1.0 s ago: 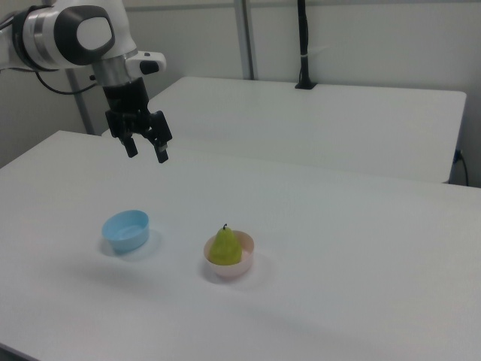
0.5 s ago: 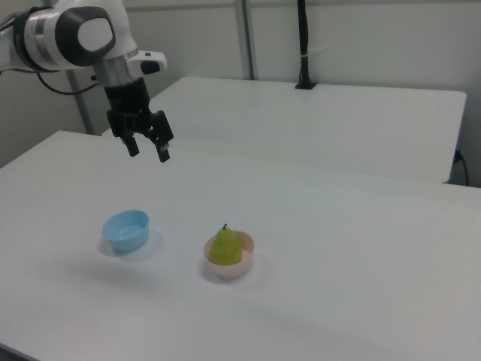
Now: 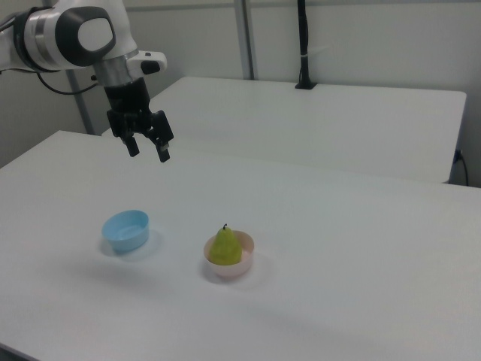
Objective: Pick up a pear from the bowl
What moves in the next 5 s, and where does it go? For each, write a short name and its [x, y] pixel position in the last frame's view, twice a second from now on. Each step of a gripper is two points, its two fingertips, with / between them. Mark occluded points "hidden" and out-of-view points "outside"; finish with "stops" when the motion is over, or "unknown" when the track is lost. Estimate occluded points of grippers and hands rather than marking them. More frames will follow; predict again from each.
green pear: [225, 247] [225, 247] [225, 247] [225, 247] [225, 247] [225, 247] [225, 246] [224, 237] [222, 228] [243, 232] [282, 246]
gripper: [165, 160]/[137, 156] [180, 163]/[152, 158] [205, 175]/[172, 172] [226, 198]/[192, 194] [234, 225]/[201, 221] [243, 242]/[212, 238] [241, 250]/[213, 246] [237, 252]/[216, 249] [234, 240]/[214, 237] [243, 219]/[222, 217] [296, 239]/[272, 235]

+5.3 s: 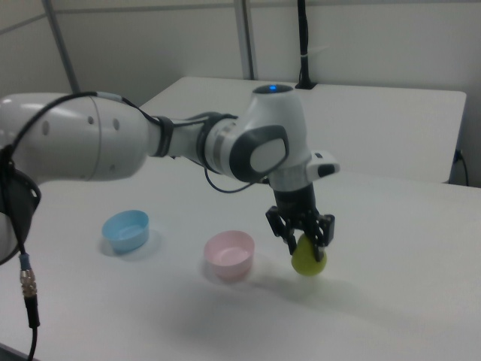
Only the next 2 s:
green pear: [308, 255] [312, 263] [316, 270] stops
gripper: [321, 259]/[297, 254] [327, 272]/[303, 266] [322, 247]/[284, 241] [238, 176]/[206, 174] [170, 144]/[140, 139]

